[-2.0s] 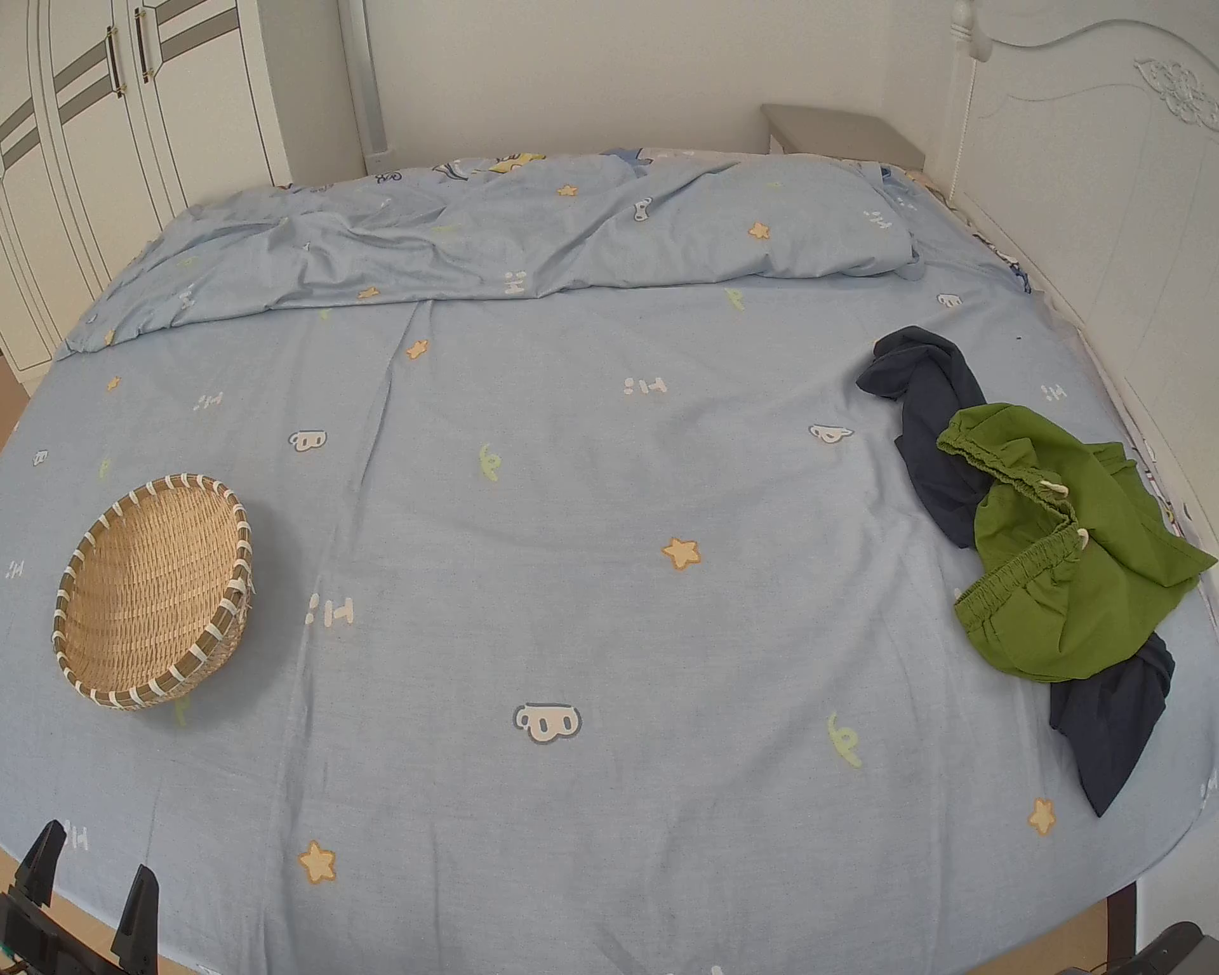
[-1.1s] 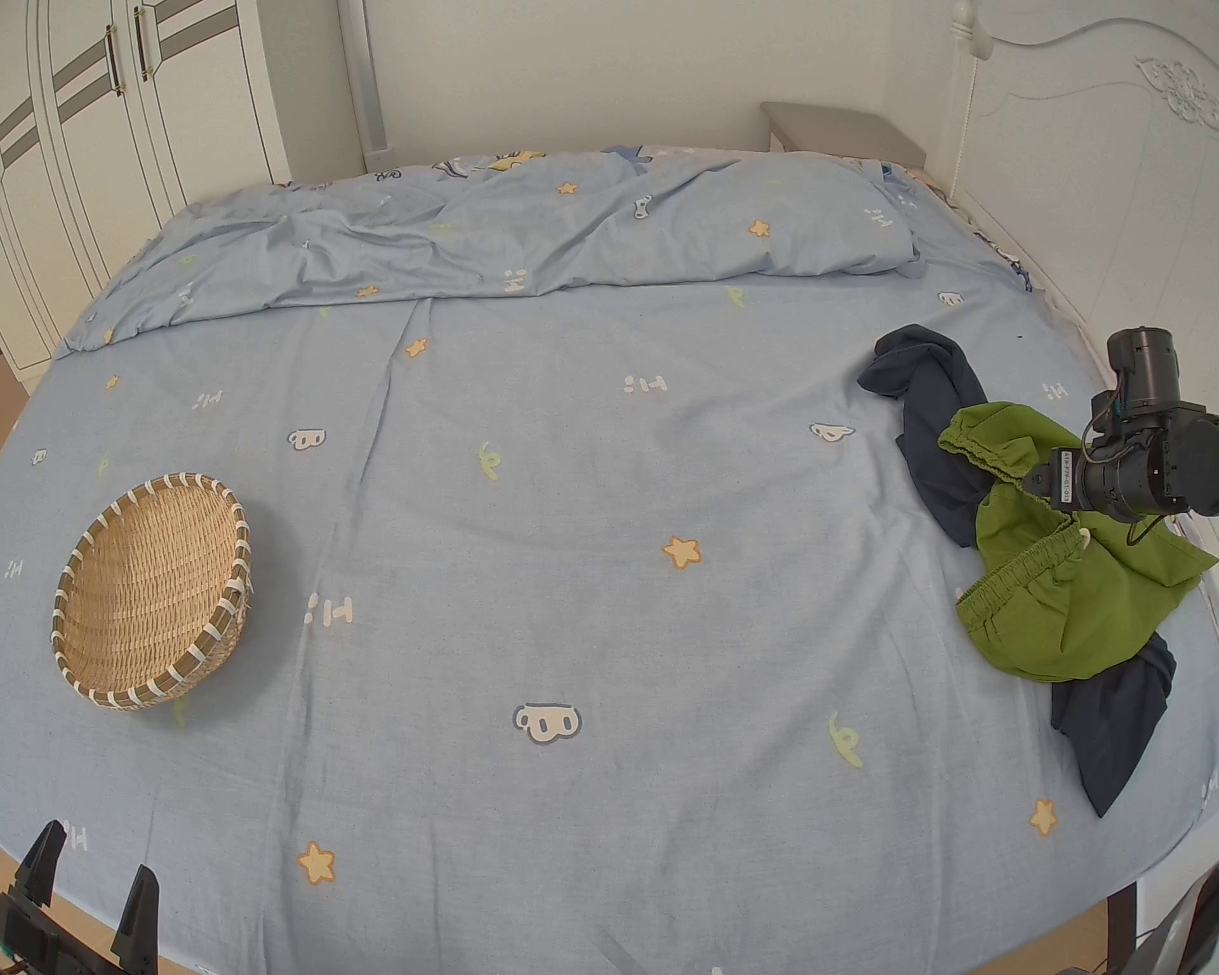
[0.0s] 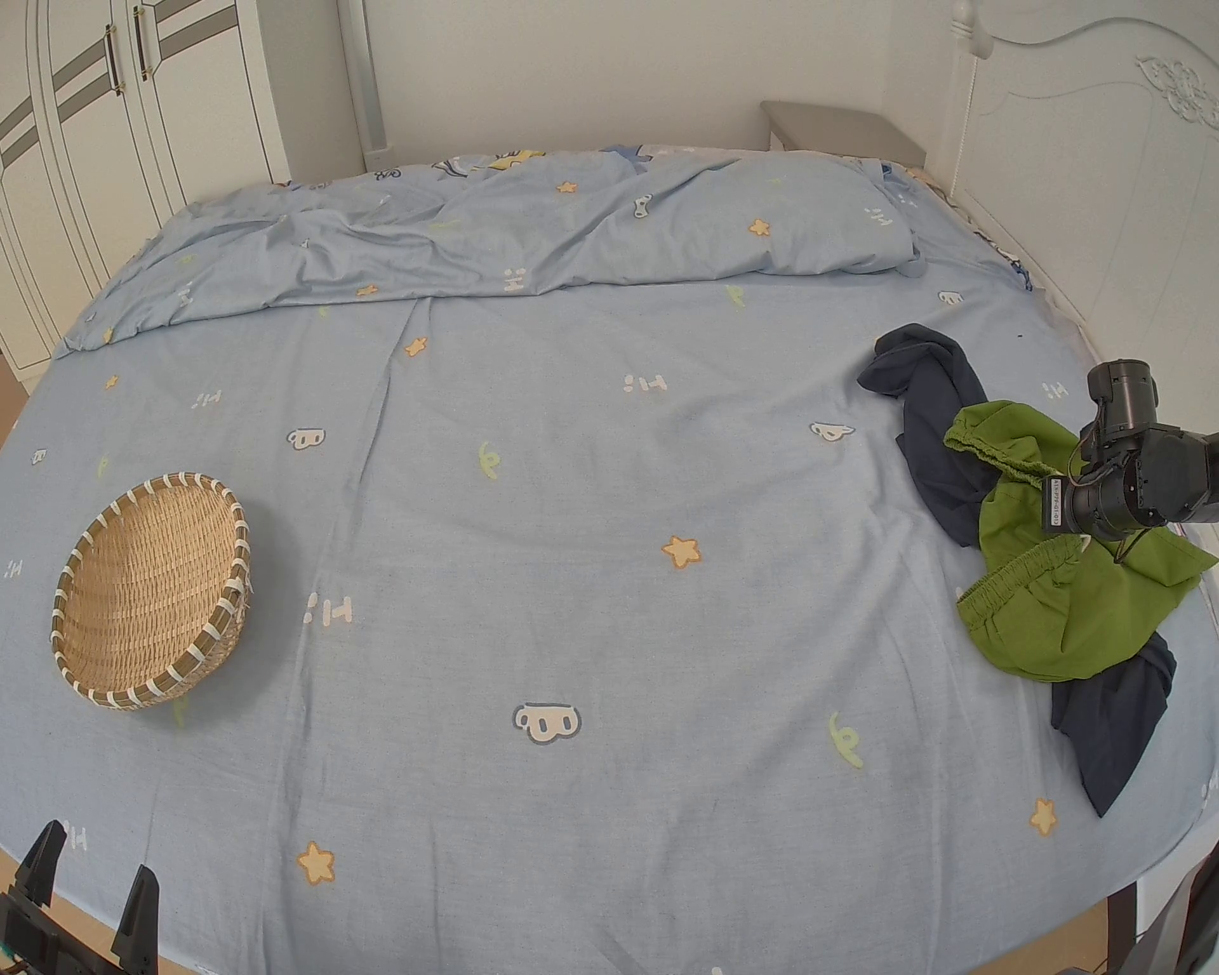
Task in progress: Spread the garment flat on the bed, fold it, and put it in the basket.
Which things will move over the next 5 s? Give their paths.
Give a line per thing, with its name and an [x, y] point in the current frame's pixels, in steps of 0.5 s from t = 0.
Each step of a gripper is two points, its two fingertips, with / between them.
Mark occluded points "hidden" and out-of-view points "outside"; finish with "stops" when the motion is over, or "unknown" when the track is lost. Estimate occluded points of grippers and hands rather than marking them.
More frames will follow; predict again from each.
green shorts: [1072, 550] [1067, 552] [1014, 556] [914, 578] [801, 615] [766, 651] stops
robot's left gripper: [55, 817]/[140, 864] [55, 817]/[140, 864] [55, 817]/[140, 864] [55, 817]/[140, 864] [55, 817]/[140, 864] [55, 817]/[142, 865] [4, 742]/[62, 816] [204, 692]/[248, 715] [425, 765]/[492, 780] [508, 802]/[576, 821] [542, 771]/[598, 781]
robot's right gripper: [1053, 517]/[1060, 516] [1026, 514]/[1033, 515] [920, 445]/[929, 449] [755, 393]/[766, 397] [537, 501]/[568, 508] [519, 563]/[645, 581] [672, 412]/[782, 470] [794, 404]/[876, 472] [880, 467]/[941, 517] [940, 471]/[990, 517] [938, 479]/[984, 524]

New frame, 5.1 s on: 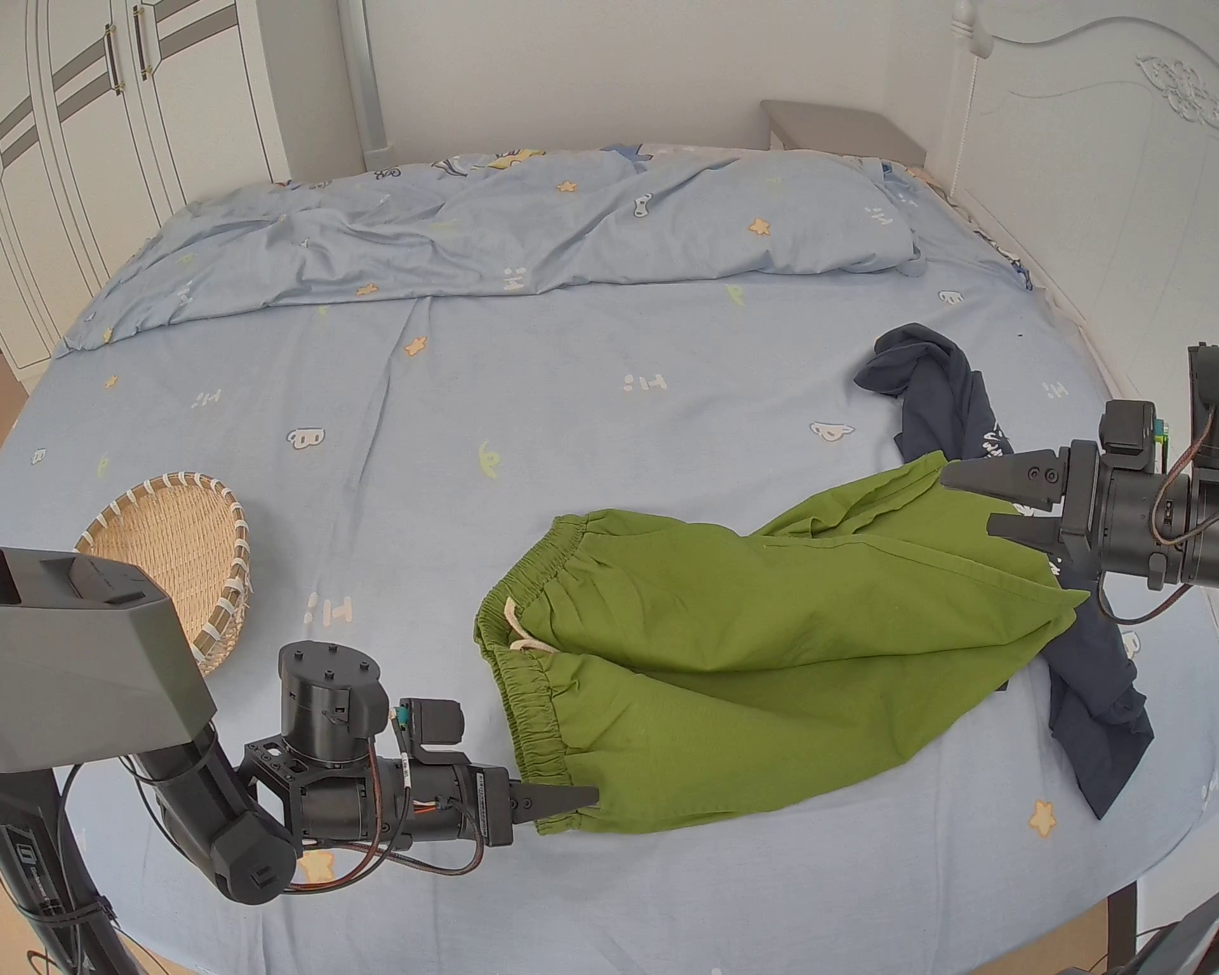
green shorts: [766, 651] [756, 659] [677, 680] [647, 696] [643, 700] [641, 701] [639, 701] [639, 701] [637, 714] [633, 747] [630, 775]
robot's left gripper: [554, 780]/[588, 786] [553, 802]/[559, 801] [384, 748]/[386, 742] [335, 785]/[336, 781] [331, 789]/[332, 785] [328, 788]/[329, 784] [327, 789]/[329, 785] [327, 790]/[329, 785] [326, 789]/[327, 785] [319, 808]/[321, 803] [303, 860]/[305, 857]
robot's right gripper: [938, 480]/[983, 525] [939, 478]/[984, 524] [949, 490]/[995, 537] [968, 646]/[1012, 663] [989, 772]/[1025, 774] [940, 776]/[970, 774] [910, 793]/[938, 790] [901, 786]/[929, 783] [920, 786]/[923, 786] [937, 814]/[940, 814] [963, 873]/[966, 872]

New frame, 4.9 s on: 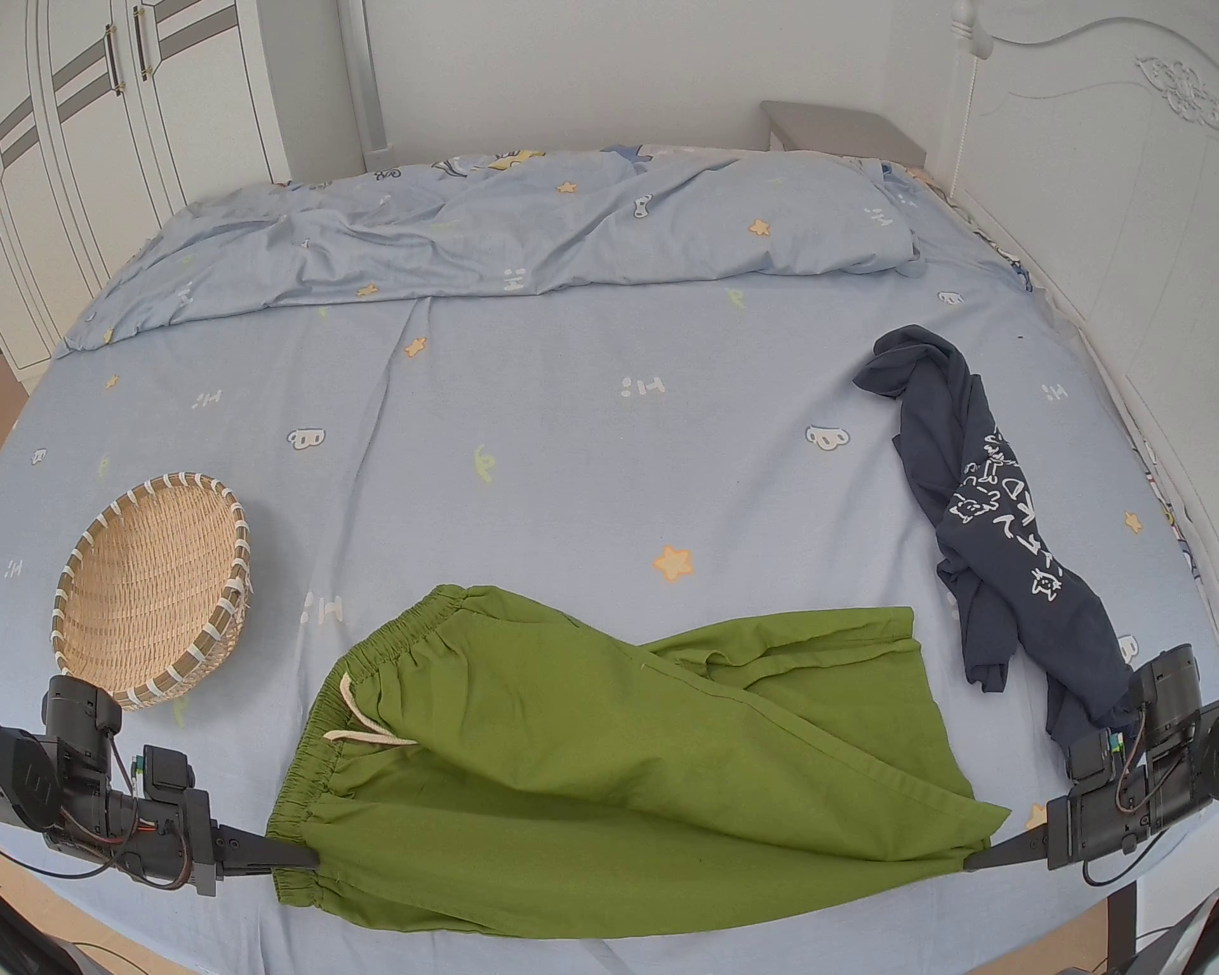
robot's left gripper: [306, 853]/[308, 849] [301, 882]/[307, 878] [289, 884]/[317, 865] [243, 734]/[283, 711] [312, 582]/[363, 553] [399, 618]/[456, 589] [438, 619]/[442, 617] [397, 594]/[401, 591] [377, 583]/[382, 580] stops
robot's right gripper: [963, 862]/[966, 862] [959, 884]/[962, 883] [939, 892]/[977, 881] [975, 836]/[1010, 812] [1003, 722]/[1034, 696] [991, 725]/[1021, 693] [989, 728]/[1020, 696] [988, 729]/[1020, 698] [971, 796]/[1005, 769] [934, 797]/[973, 779] [918, 785]/[959, 772]

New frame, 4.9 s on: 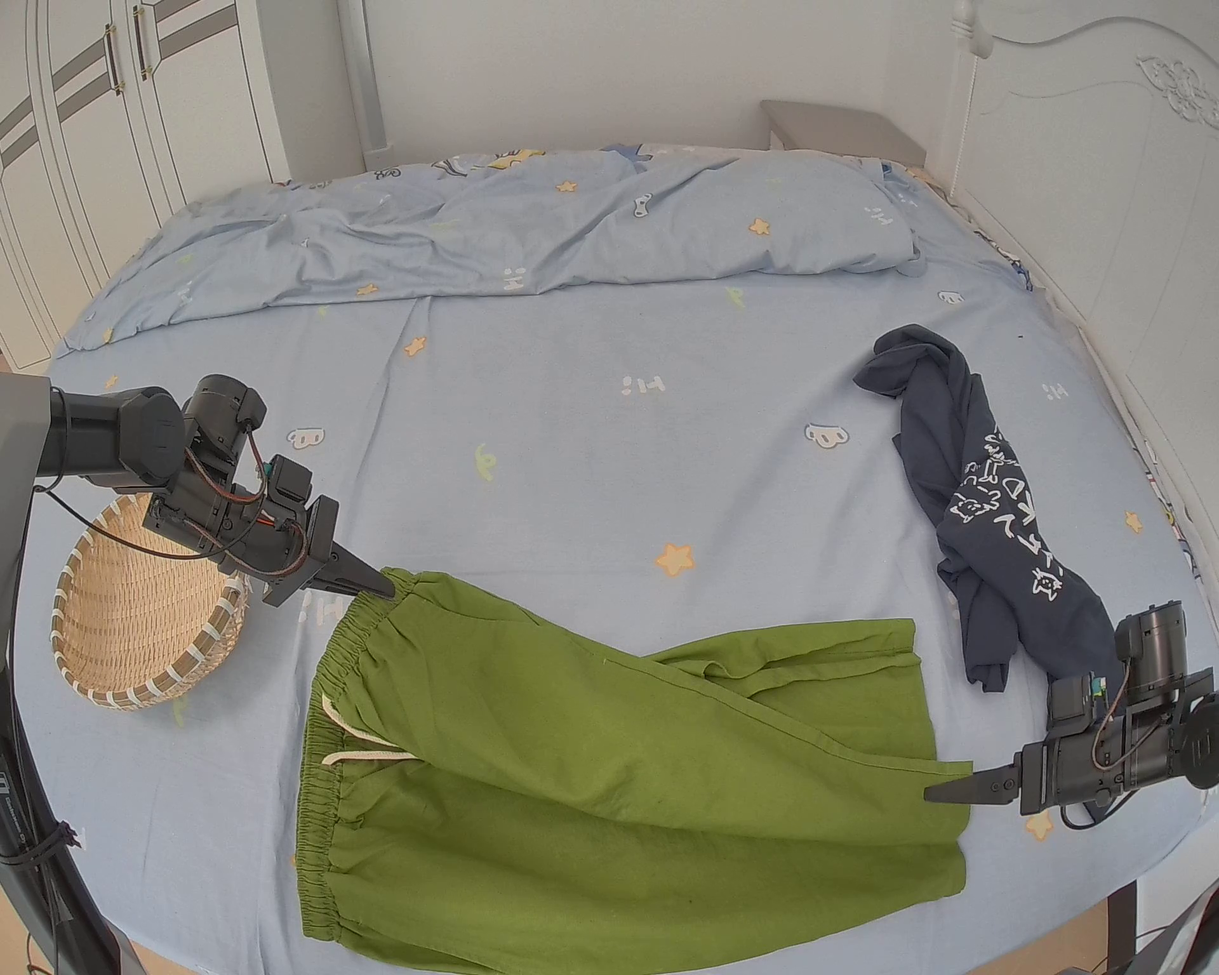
green shorts: [615, 785] [616, 782] [617, 779] [632, 748] [632, 695] [624, 676] [619, 668] [616, 679] [615, 694] stops
robot's left gripper: [382, 586]/[386, 583] [380, 584]/[384, 581] [374, 578]/[379, 575] [344, 542]/[348, 539] [311, 515]/[315, 513] [295, 492]/[298, 490] [298, 498]/[302, 496] [303, 494]/[306, 492] [292, 506]/[337, 476] [292, 503]/[338, 466] [292, 593]/[334, 545]
robot's right gripper: [921, 795]/[962, 781] [928, 781]/[935, 780] [939, 748]/[942, 747] [950, 575]/[954, 575] [910, 422]/[914, 424] [849, 364]/[853, 365] [820, 367]/[825, 369] [805, 399]/[810, 400] [779, 419]/[831, 429] [803, 385]/[865, 407] [854, 473]/[916, 499]

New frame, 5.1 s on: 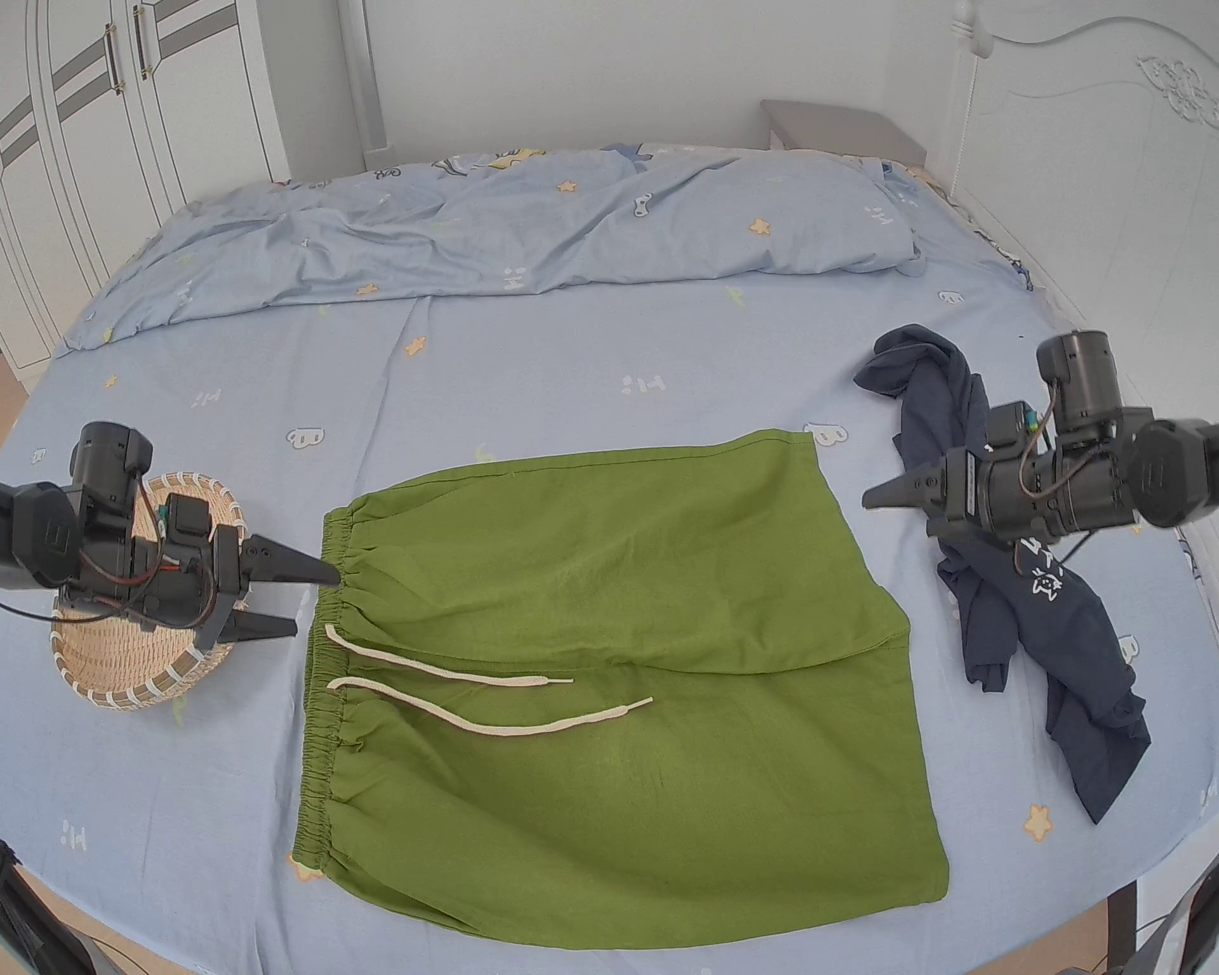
robot's left gripper: [290, 619]/[329, 570] [281, 799]/[308, 772] [290, 853]/[321, 837] [310, 860]/[345, 844] [308, 868]/[347, 854] [318, 851]/[356, 839] [332, 844]/[336, 843] [306, 862]/[310, 860] stops
robot's right gripper: [861, 504]/[922, 529] [883, 732]/[941, 740] [889, 801]/[943, 795] [891, 796]/[945, 791] [890, 799]/[944, 793] [890, 799]/[944, 794] [890, 802]/[944, 797] [892, 882]/[948, 868] [876, 923]/[929, 906] [862, 897]/[908, 890] [884, 890]/[907, 890]

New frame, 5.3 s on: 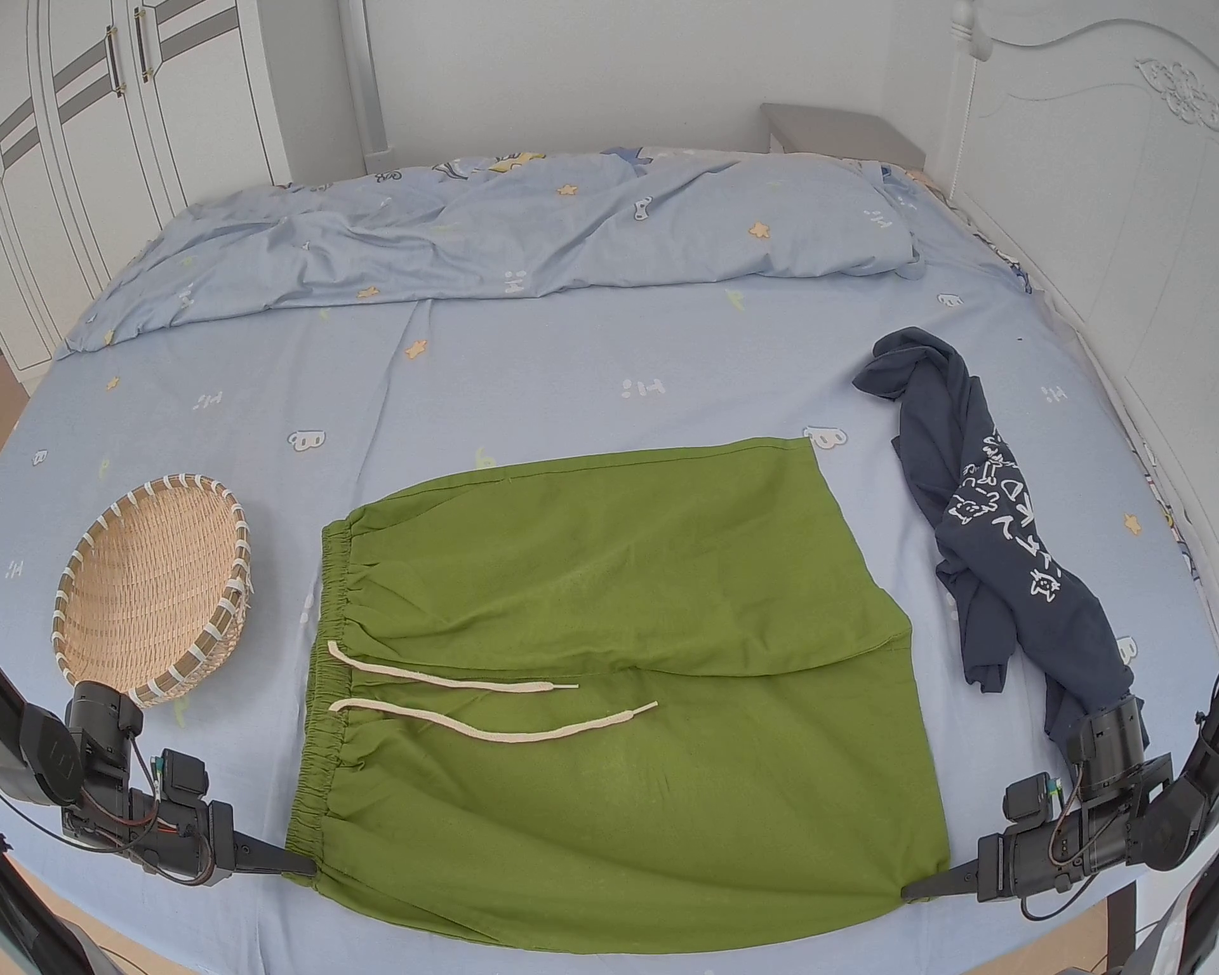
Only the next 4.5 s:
green shorts: [617, 701] [625, 716] [620, 721] [616, 686] [620, 611] [631, 584] [634, 592] [636, 600] [643, 604] [644, 593]
robot's left gripper: [302, 860]/[306, 858] [291, 880]/[294, 878] [286, 913]/[290, 911] [248, 842]/[251, 838] [239, 668]/[242, 662] [270, 575]/[273, 568] [279, 581]/[283, 575] [283, 588]/[286, 581] [276, 585]/[280, 578] [271, 582]/[274, 575]
robot's right gripper: [901, 893]/[905, 893] [922, 914]/[926, 913] [918, 922]/[922, 921] [926, 765]/[930, 765] [923, 503]/[927, 507] [882, 396]/[886, 401] [857, 408]/[862, 413] [926, 531]/[930, 535] [960, 538]/[962, 541] [894, 451]/[899, 456]

